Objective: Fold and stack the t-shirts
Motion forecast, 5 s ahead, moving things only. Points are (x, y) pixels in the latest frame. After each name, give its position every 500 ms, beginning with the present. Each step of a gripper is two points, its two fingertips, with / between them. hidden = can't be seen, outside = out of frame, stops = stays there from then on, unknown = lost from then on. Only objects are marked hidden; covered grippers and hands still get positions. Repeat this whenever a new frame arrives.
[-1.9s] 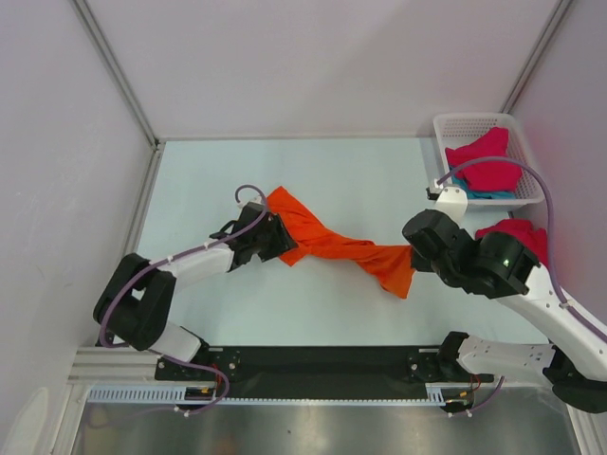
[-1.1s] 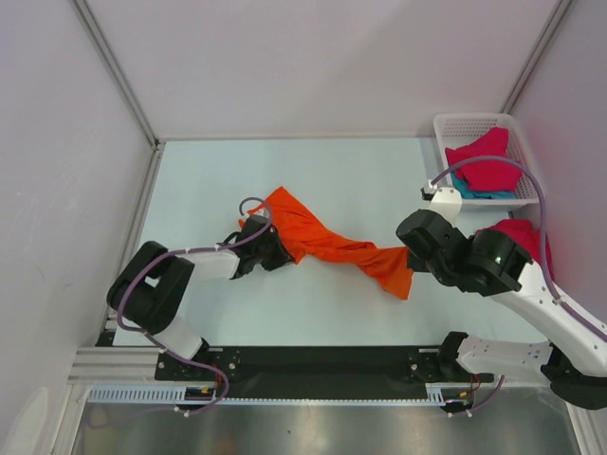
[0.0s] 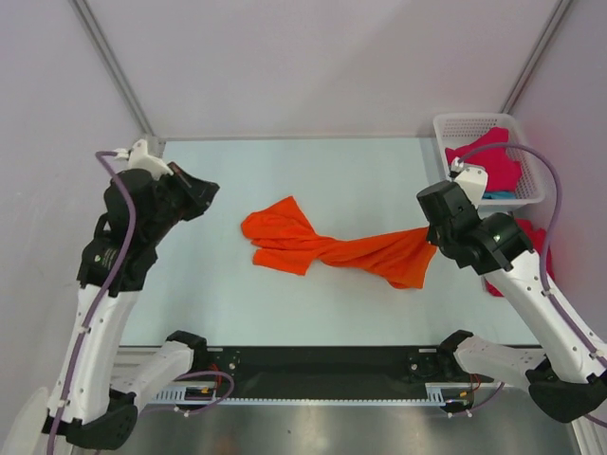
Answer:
orange t-shirt: (334, 246) (332, 245) (333, 247) (334, 248) (334, 248) (326, 218) (330, 230) (332, 245) (327, 227) stops
robot's left gripper: (217, 185)/(217, 185) (253, 254)/(269, 248) (269, 261)/(291, 257) (253, 264)/(277, 258) (271, 260)/(271, 260) (213, 168)/(213, 168) (179, 193)/(179, 193) (204, 158)/(204, 158) (236, 158)/(236, 158) (217, 156)/(237, 138) (226, 212)/(251, 196)
robot's right gripper: (442, 228)/(442, 228) (436, 229)/(436, 229) (426, 240)/(426, 240) (426, 242)/(426, 242) (429, 242)/(429, 242) (452, 213)/(452, 213) (502, 191)/(502, 191) (462, 182)/(462, 182) (413, 160)/(413, 160) (407, 167)/(423, 171) (410, 193)/(430, 198)

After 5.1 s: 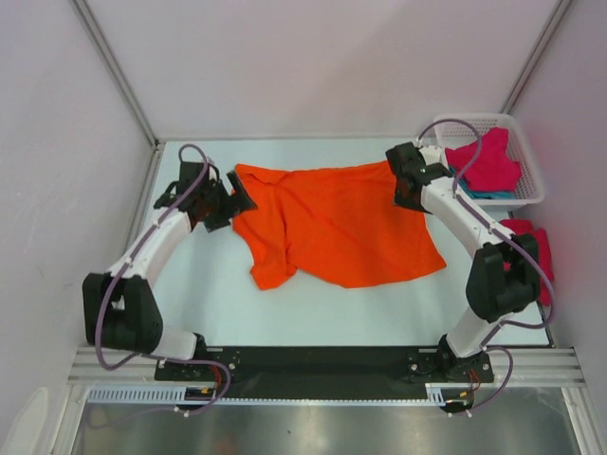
orange t-shirt: (327, 223) (327, 223) (330, 222) (334, 221) (338, 220) stops
robot's left gripper: (230, 222)/(255, 206) (249, 280)/(276, 269) (255, 277)/(280, 266) (276, 267)/(276, 267) (261, 226)/(262, 225) (275, 197)/(277, 195) (255, 216)/(275, 203) (243, 228)/(265, 216) (253, 248)/(274, 237) (261, 235)/(278, 226) (267, 225)/(270, 223)
robot's right gripper: (409, 204)/(429, 208) (413, 237)/(434, 243) (413, 245)/(433, 250) (415, 244)/(435, 250) (414, 249)/(434, 254) (412, 250)/(433, 255) (410, 253)/(430, 257) (403, 257)/(424, 260) (402, 257)/(422, 260) (404, 259)/(425, 261) (404, 263)/(424, 264)

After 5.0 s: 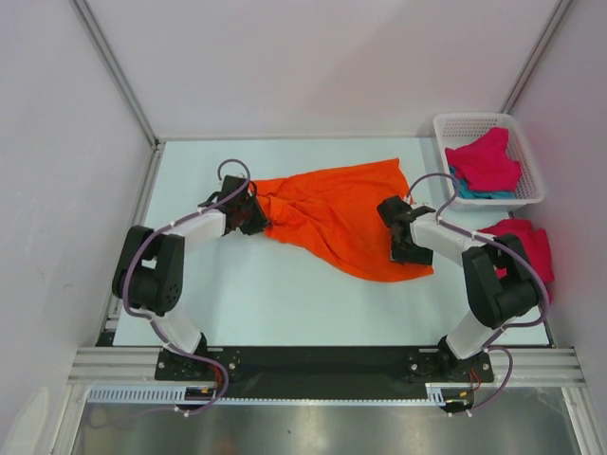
robot's left gripper: (267, 228)/(271, 226) (260, 214)/(264, 211) (268, 183)/(285, 174) (257, 223)/(276, 215) (267, 238)/(285, 230) (279, 233)/(279, 233) (270, 198)/(270, 198) (262, 209)/(262, 209) (253, 243)/(267, 237) (234, 234)/(254, 226) (233, 229)/(251, 221)
robot's right gripper: (405, 262)/(425, 264) (403, 264)/(422, 265) (398, 261)/(418, 263) (391, 265)/(411, 266) (391, 266)/(411, 267) (399, 265)/(419, 267) (410, 266)/(430, 269) (412, 272)/(432, 275) (402, 268)/(422, 271) stops

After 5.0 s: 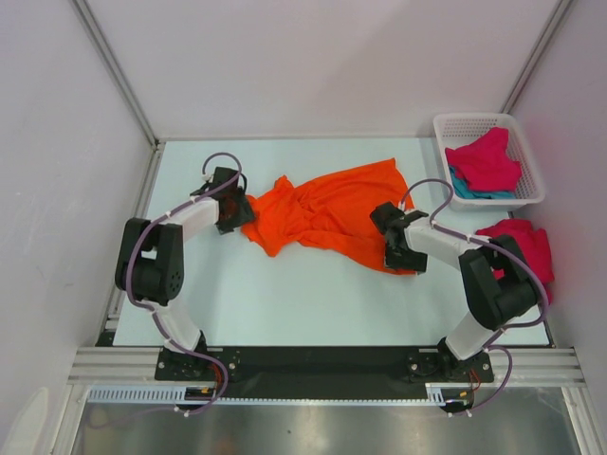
orange t-shirt: (338, 214) (338, 214) (331, 217) (322, 221) (324, 230) (324, 231) (324, 232) (324, 232) (308, 224) (293, 217) (321, 190)
robot's left gripper: (234, 229)/(251, 221) (250, 227)/(250, 227) (244, 210)/(244, 210) (234, 203)/(235, 202) (235, 239)/(254, 231) (232, 268)/(249, 260) (228, 251)/(243, 244) (240, 245)/(240, 245) (232, 187)/(232, 187) (201, 172)/(201, 172) (227, 120)/(227, 120)
robot's right gripper: (398, 269)/(418, 271) (404, 269)/(408, 269) (406, 265)/(406, 265) (422, 233)/(422, 233) (430, 244)/(430, 244) (426, 244)/(426, 244) (426, 245)/(426, 245) (424, 246)/(424, 246) (425, 199)/(425, 199) (442, 189)/(442, 189) (423, 129)/(423, 129)

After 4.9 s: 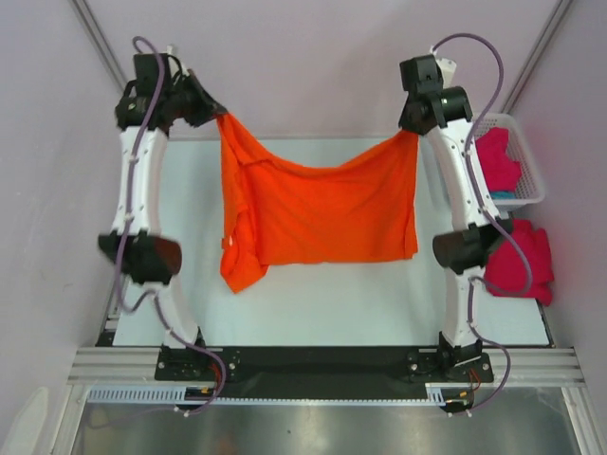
orange t-shirt: (318, 205) (329, 155) (319, 204) (321, 230) (326, 237) (323, 237) (321, 235) (327, 168) (312, 178) (294, 230) (310, 194)
robot's left gripper: (224, 111)/(224, 111) (205, 81)/(205, 81) (205, 153)/(205, 153) (228, 230)/(228, 230) (237, 252)/(237, 252) (241, 240)/(241, 240) (240, 233)/(240, 233) (223, 92)/(223, 92) (199, 54)/(199, 54) (170, 105)/(170, 105) (210, 32)/(210, 32)
robot's right gripper: (417, 127)/(417, 127) (461, 106)/(461, 106) (442, 189)/(442, 189) (428, 246)/(428, 246) (433, 259)/(433, 259) (432, 255)/(432, 255) (422, 239)/(422, 239) (450, 112)/(450, 112) (453, 119)/(453, 119) (473, 136)/(473, 136) (426, 106)/(426, 106)

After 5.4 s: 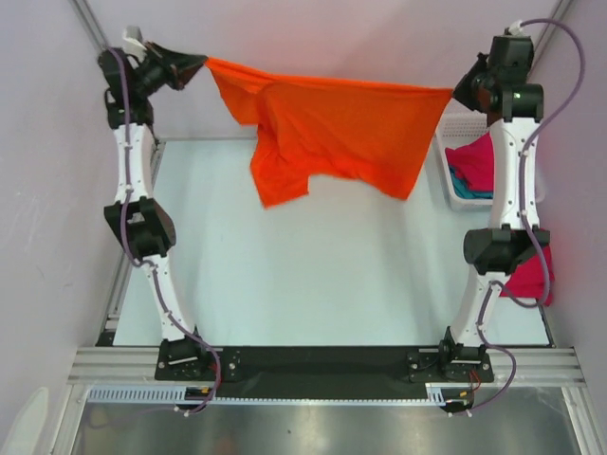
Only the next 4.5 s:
orange t-shirt: (330, 127) (290, 123) (303, 188) (308, 200) (311, 212) (312, 222) (312, 221) (310, 216) (309, 210) (309, 210)
robot's left gripper: (205, 56)/(205, 56) (194, 66)/(194, 66) (227, 174)/(227, 174) (235, 216)/(235, 216) (237, 231)/(237, 231) (241, 251)/(241, 251) (236, 230)/(236, 230) (231, 225)/(231, 225) (220, 206)/(220, 206) (220, 217)/(223, 202)
robot's right gripper: (456, 93)/(456, 93) (426, 119)/(426, 119) (392, 219)/(392, 219) (409, 241)/(409, 241) (415, 257)/(415, 257) (424, 279)/(424, 279) (408, 255)/(408, 255) (417, 239)/(417, 239) (423, 227)/(423, 227) (418, 212)/(424, 214)

